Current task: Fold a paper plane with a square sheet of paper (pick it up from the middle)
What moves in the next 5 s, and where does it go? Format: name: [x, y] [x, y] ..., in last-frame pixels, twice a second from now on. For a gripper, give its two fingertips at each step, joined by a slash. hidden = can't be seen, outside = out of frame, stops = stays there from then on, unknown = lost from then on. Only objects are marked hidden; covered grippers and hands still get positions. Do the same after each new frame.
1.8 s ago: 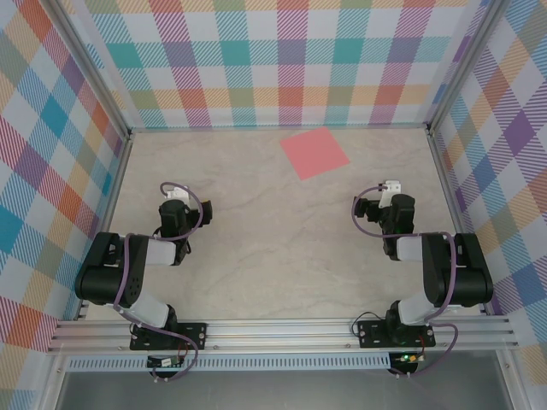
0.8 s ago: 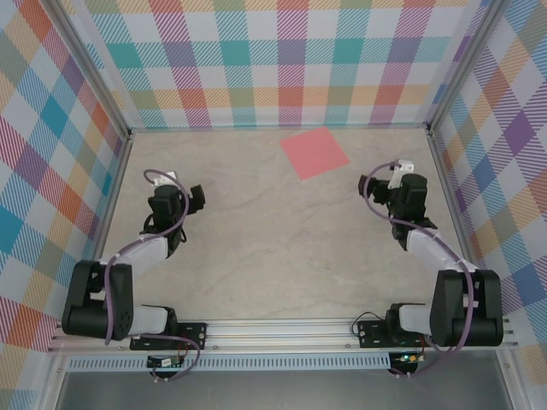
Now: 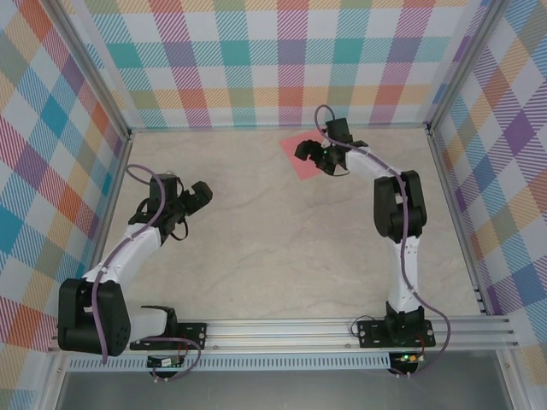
pink paper sheet: [315, 153] [315, 177] [317, 216] [324, 231] [317, 230] [306, 242] [297, 252] stops
robot's left gripper: [181, 207]/[205, 191] [189, 209]/[212, 194] [208, 213]/[230, 198] [225, 220]/[247, 205] [226, 225]/[248, 210] [218, 227]/[240, 210] [220, 230]/[242, 213] stops
robot's right gripper: [298, 155]/[316, 165] [297, 157]/[314, 166] [285, 222]/[307, 227] [289, 212]/[317, 216] [280, 218]/[306, 222] [266, 246]/[294, 243] [281, 251]/[311, 247] [279, 250]/[309, 246] [280, 253]/[308, 250] [284, 253]/[306, 251] [284, 250]/[310, 247]

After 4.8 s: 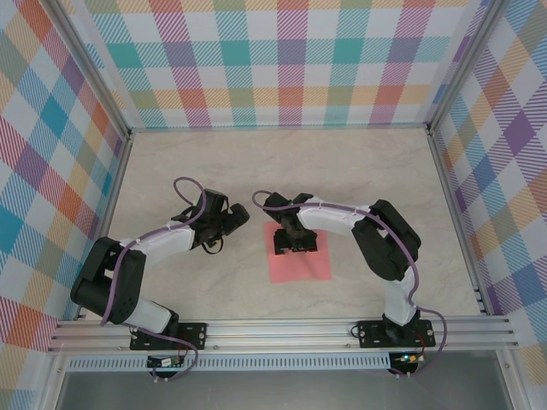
pink paper sheet: [297, 251] [300, 250] [299, 249] [288, 241] [271, 226] [270, 222] [277, 226] [288, 230] [297, 235] [300, 238] [300, 239]
robot's left gripper: [221, 233]/[243, 217] [221, 233]/[243, 217] [223, 232]/[245, 216] [235, 236]/[253, 221] [252, 233]/[260, 218] [259, 219]/[261, 213] [264, 219]/[264, 219] [284, 218]/[284, 218] [293, 228]/[293, 228] [295, 231]/[295, 231] [289, 235]/[295, 231]
robot's right gripper: [285, 251]/[306, 249] [285, 242]/[315, 240] [286, 244]/[312, 243] [286, 235]/[291, 236] [273, 216]/[276, 219] [275, 214]/[278, 217] [280, 215]/[291, 227] [301, 214]/[318, 227] [308, 227]/[325, 239] [306, 232]/[319, 241] [308, 237]/[318, 243]

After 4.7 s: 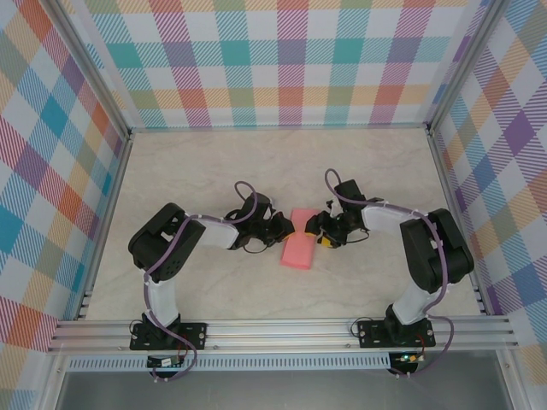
robot's left gripper: [295, 232]/[295, 231] [283, 227]/[292, 222] [280, 225]/[289, 220] [278, 226]/[286, 221] [281, 229]/[289, 225] [291, 232]/[295, 230] [296, 230]/[297, 229] [295, 234]/[295, 234] stops
robot's right gripper: [306, 234]/[317, 241] [308, 237]/[318, 243] [307, 239]/[318, 244] [307, 239]/[318, 245] [306, 240]/[319, 247] [306, 241]/[319, 247] [306, 241]/[319, 247] [305, 240]/[319, 246] [303, 222]/[314, 227] [300, 231]/[300, 231] [303, 238]/[303, 238]

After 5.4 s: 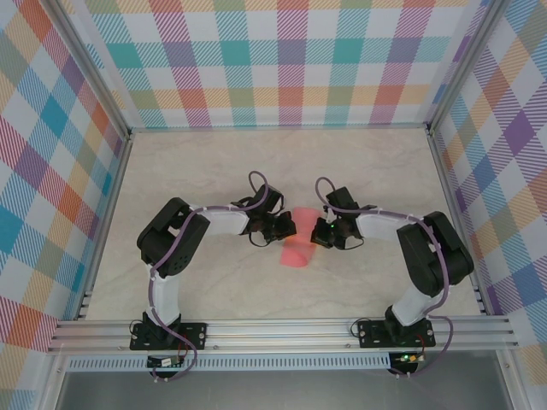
pink paper sheet: [300, 237] [300, 237] [300, 237] [301, 237] [302, 237] [302, 237] [302, 238] [302, 238] [300, 238] [290, 237] [279, 239]
robot's left gripper: [292, 236]/[292, 236] [292, 237]/[292, 237] [292, 237]/[292, 237] [292, 237]/[292, 237] [292, 237]/[292, 237] [292, 237]/[292, 237] [292, 237]/[292, 237] [292, 237]/[292, 237] [293, 237]/[293, 237] [277, 233]/[277, 233] [272, 235]/[272, 235]
robot's right gripper: [313, 241]/[313, 241] [309, 228]/[309, 228] [310, 233]/[310, 233] [317, 221]/[317, 221] [308, 224]/[308, 224] [328, 209]/[328, 209] [300, 241]/[300, 241] [308, 260]/[308, 260] [317, 262]/[317, 262] [300, 231]/[300, 231] [290, 231]/[290, 231]

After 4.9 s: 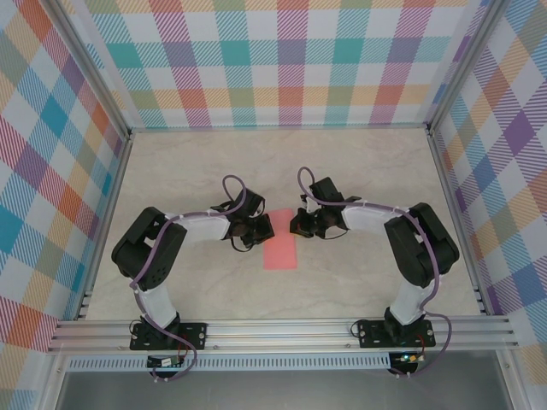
robot's left gripper: [271, 235]/[271, 235] [289, 222]/[289, 222] [292, 226]/[292, 226] [291, 228]/[291, 228] [293, 229]/[293, 229] [293, 230]/[293, 230] [292, 231]/[292, 231] [291, 234]/[291, 234] stops
robot's right gripper: [290, 231]/[290, 231] [294, 242]/[294, 242] [292, 241]/[292, 241] [292, 244]/[292, 244] [290, 243]/[290, 243] [291, 245]/[291, 245] [288, 255]/[288, 255] [288, 255]/[288, 255] [287, 255]/[287, 255] [286, 261]/[287, 261] [293, 252]/[293, 252]

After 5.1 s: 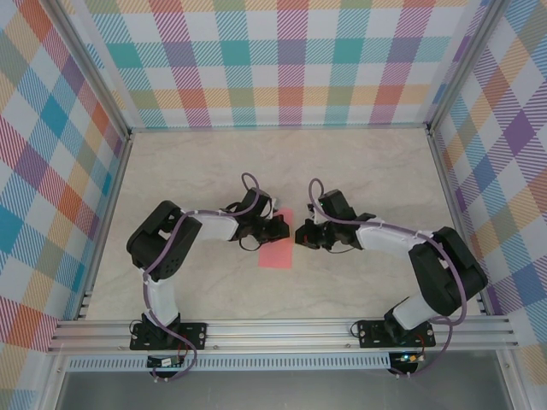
robot's left gripper: [290, 235]/[290, 235] [285, 245]/[285, 245] [284, 251]/[284, 251] [284, 251]/[284, 251] [284, 251]/[284, 251] [283, 250]/[283, 250] [282, 249]/[282, 249] [282, 225]/[282, 225] [279, 228]/[279, 228] [279, 228]/[280, 228] [246, 226]/[265, 215]
robot's right gripper: [294, 242]/[294, 242] [288, 237]/[288, 237] [288, 236]/[288, 236] [287, 232]/[287, 232] [286, 216]/[286, 216] [282, 211]/[282, 211] [292, 199]/[292, 199] [285, 233]/[285, 233] [281, 247]/[281, 247] [290, 264]/[290, 264] [277, 219]/[283, 220]

